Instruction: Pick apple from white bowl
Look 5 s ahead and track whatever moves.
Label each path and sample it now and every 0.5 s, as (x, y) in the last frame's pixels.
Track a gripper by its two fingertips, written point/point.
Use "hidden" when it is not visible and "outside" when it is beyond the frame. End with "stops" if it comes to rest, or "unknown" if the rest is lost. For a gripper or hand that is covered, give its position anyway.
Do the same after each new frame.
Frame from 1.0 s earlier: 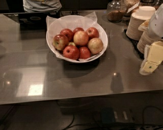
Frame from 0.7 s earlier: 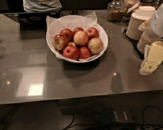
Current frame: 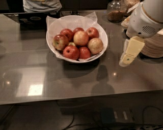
robot gripper: (122, 65)/(122, 24) (110, 59)/(112, 21) (107, 57)/(108, 20) (101, 56)/(102, 20) (94, 53)/(95, 22) (90, 51)/(90, 24) (89, 49)/(88, 23) (86, 46)/(85, 23) (84, 43)/(83, 24) (83, 44)/(81, 24) (83, 45)/(80, 24)

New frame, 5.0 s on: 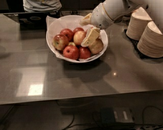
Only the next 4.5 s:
yellow-red apple: (81, 38) (81, 38) (81, 38) (81, 38) (81, 38) (81, 38) (81, 38) (81, 37) (83, 34) (90, 32)
robot gripper: (83, 45)/(80, 24) (82, 46)/(79, 27) (81, 47)/(78, 30) (81, 46)/(78, 31) (80, 46)/(77, 32) (79, 46)/(77, 32) (79, 46)/(77, 32) (79, 45)/(77, 31) (81, 42)/(79, 26) (89, 42)/(85, 25)

